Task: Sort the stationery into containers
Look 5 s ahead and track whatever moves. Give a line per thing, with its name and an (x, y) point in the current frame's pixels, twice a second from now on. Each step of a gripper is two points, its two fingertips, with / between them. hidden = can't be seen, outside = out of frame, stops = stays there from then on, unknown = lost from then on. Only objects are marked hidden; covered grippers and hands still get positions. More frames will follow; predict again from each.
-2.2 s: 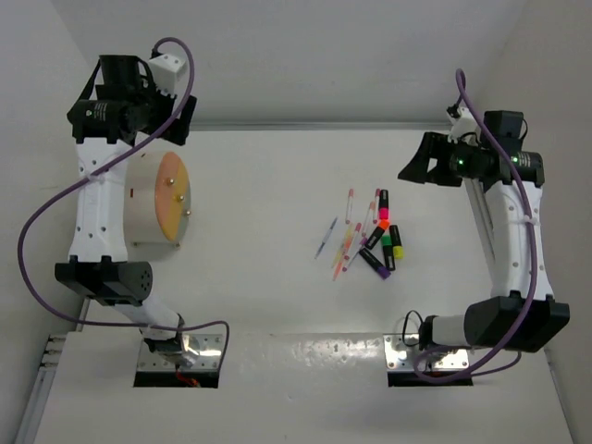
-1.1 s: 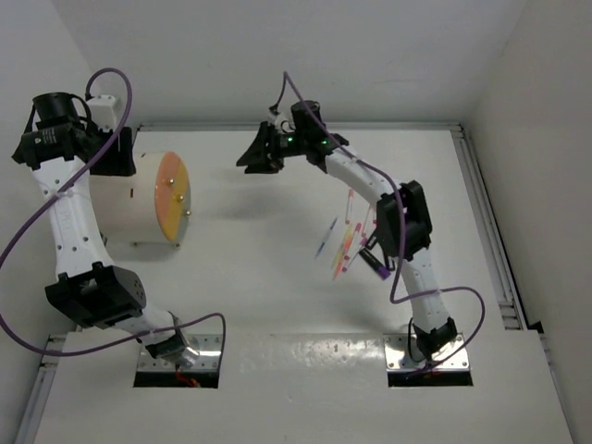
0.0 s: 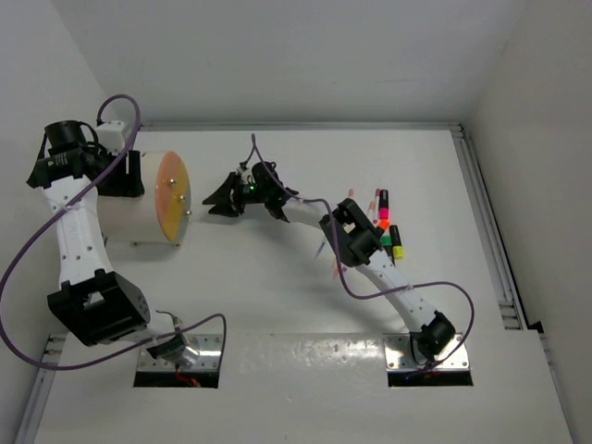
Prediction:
robot's left gripper: (120, 188)/(143, 190) (125, 197)/(146, 199) (125, 191)/(146, 193) (108, 137)/(135, 139) (115, 127)/(139, 128) (134, 141)/(157, 143) (88, 112)/(117, 109) (100, 149)/(122, 148) (113, 177)/(132, 175) stops
robot's right gripper: (204, 205)/(208, 212) (191, 210)/(195, 216) (194, 203)/(199, 211) (202, 198)/(209, 206) (202, 196)/(208, 204) (203, 199)/(209, 206) (196, 209)/(201, 216) (193, 216)/(198, 222) (189, 211)/(193, 217) stops

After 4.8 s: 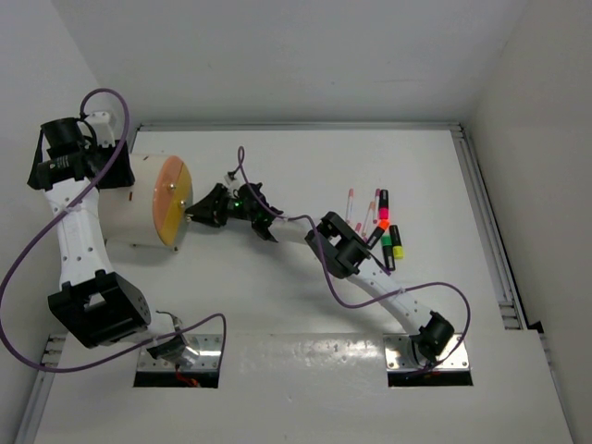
cream round drawer organizer: (140, 201) (140, 201) (140, 201) (142, 202) (149, 202) stops
robot's left gripper: (114, 179)/(134, 177) (115, 178)/(134, 177) (115, 178)/(134, 177) (115, 178)/(134, 177) (115, 178)/(140, 177) (154, 167)/(184, 175) (143, 178)/(174, 186) (141, 176)/(172, 183) (160, 171)/(191, 185) (183, 162)/(204, 174) (217, 191)/(226, 196)
robot's right gripper: (186, 212)/(191, 218) (186, 215)/(190, 219) (187, 217)/(189, 220) (190, 218)/(192, 221) (199, 218)/(201, 221) (200, 218)/(201, 221) (202, 218)/(203, 220) (211, 215)/(212, 218) stops

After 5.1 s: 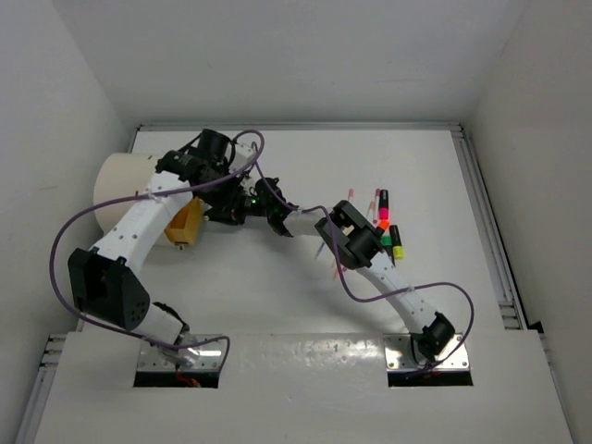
robot's left gripper: (217, 201)/(224, 206) (189, 202)/(196, 206) (178, 197)/(186, 200) (178, 198)/(185, 201) (179, 198)/(188, 203) (183, 192)/(201, 201) (194, 138)/(224, 152) (192, 146)/(223, 160) (182, 153)/(216, 167) stops
robot's right gripper: (206, 215)/(208, 217) (205, 214)/(207, 217) (205, 214)/(207, 217) (210, 216)/(212, 218) (217, 216)/(219, 219) (215, 209)/(224, 224) (239, 208)/(244, 212) (331, 213)/(337, 211) (372, 259)/(385, 251) (372, 264)/(383, 254) (368, 266)/(377, 258)

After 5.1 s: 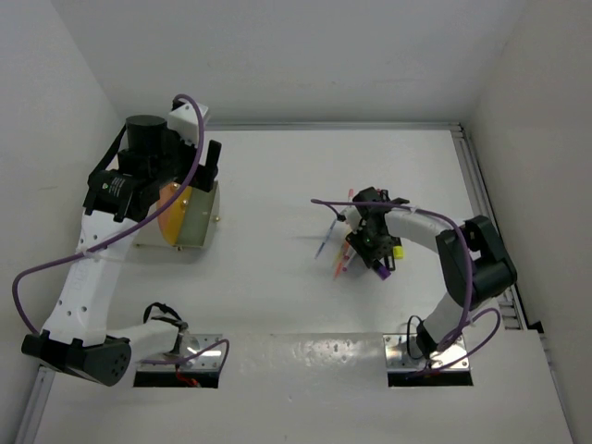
purple-capped black highlighter: (375, 264) (341, 235) (278, 199) (215, 189) (195, 205) (204, 220) stops
green-capped black highlighter: (388, 253) (388, 253) (388, 253) (388, 253) hidden hidden (388, 253) (388, 253) (386, 253) (364, 236) (312, 209)
robot's left gripper: (182, 155)/(216, 169) (181, 155)/(215, 169) (173, 149)/(209, 159) (113, 140)/(156, 132) (112, 144)/(154, 135) (131, 142)/(171, 139) (177, 146)/(213, 153) (178, 148)/(215, 155) (180, 150)/(216, 157) (199, 170)/(231, 178) (251, 210)/(269, 215)
robot's right gripper: (368, 266)/(376, 259) (365, 268)/(370, 263) (275, 194)/(280, 192) (198, 178)/(203, 180) (187, 196)/(195, 199) (221, 189)/(232, 191) (362, 220)/(372, 220) (385, 261)/(399, 260) (384, 262)/(395, 261) (371, 255)/(377, 254) (309, 213)/(314, 212)

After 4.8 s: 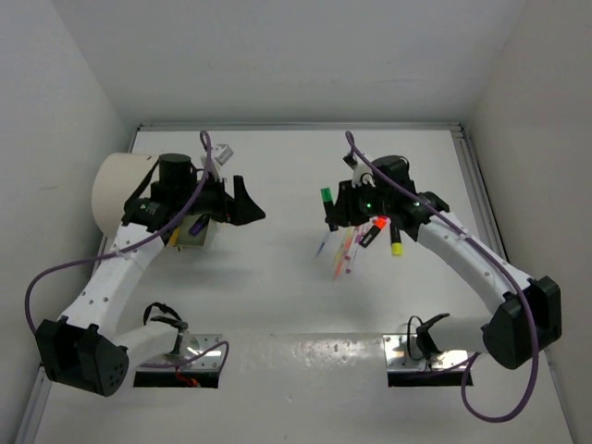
green-capped black highlighter: (329, 209) (276, 208) (264, 204) (218, 168) (192, 183) (195, 201) (209, 209) stops
yellow-capped black highlighter: (396, 239) (396, 239) (396, 239) (396, 239) (396, 239) (396, 239) (396, 239) (396, 239) (387, 234) (319, 189) (283, 192)
robot's left gripper: (244, 207)/(264, 213) (260, 201)/(275, 204) (265, 200)/(271, 201) (218, 157)/(225, 158) (187, 183)/(193, 185) (182, 188)/(205, 195) (186, 170)/(212, 178) (186, 161)/(216, 171) (193, 162)/(222, 172) (242, 172)/(260, 181) (264, 172)/(276, 175)
robot's right gripper: (327, 219)/(332, 217) (274, 217)/(279, 215) (263, 214)/(267, 212) (310, 183)/(326, 181) (374, 205)/(392, 206) (381, 218)/(402, 219) (385, 230)/(402, 231) (387, 244)/(403, 243) (390, 246)/(397, 245) (317, 199)/(322, 197) (273, 201)/(278, 198)

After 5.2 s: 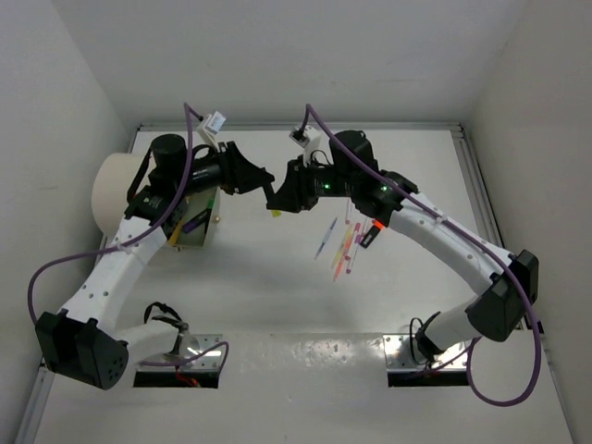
yellow-capped black highlighter: (271, 193) (229, 164) (191, 196) (189, 211) (195, 217) stops
orange-capped black highlighter: (372, 233) (372, 233) (372, 233) (372, 233) (372, 233) (373, 233) (373, 233) (351, 225) (294, 206) (277, 206) (271, 204)
robot's left gripper: (268, 175)/(274, 176) (229, 146)/(235, 148) (188, 188)/(195, 190) (184, 181)/(206, 188) (191, 160)/(214, 167) (191, 161)/(214, 168) (193, 162)/(215, 169) (236, 183)/(252, 194) (264, 186)/(275, 191) (267, 185)/(275, 188) (270, 187)/(273, 188)
robot's right gripper: (268, 203)/(272, 200) (288, 188)/(305, 182) (340, 212)/(358, 217) (356, 216)/(374, 222) (368, 230)/(380, 234) (368, 232)/(381, 236) (374, 234)/(380, 236) (350, 220)/(356, 221) (285, 200)/(290, 198) (275, 209)/(279, 206) (266, 204)/(270, 201)

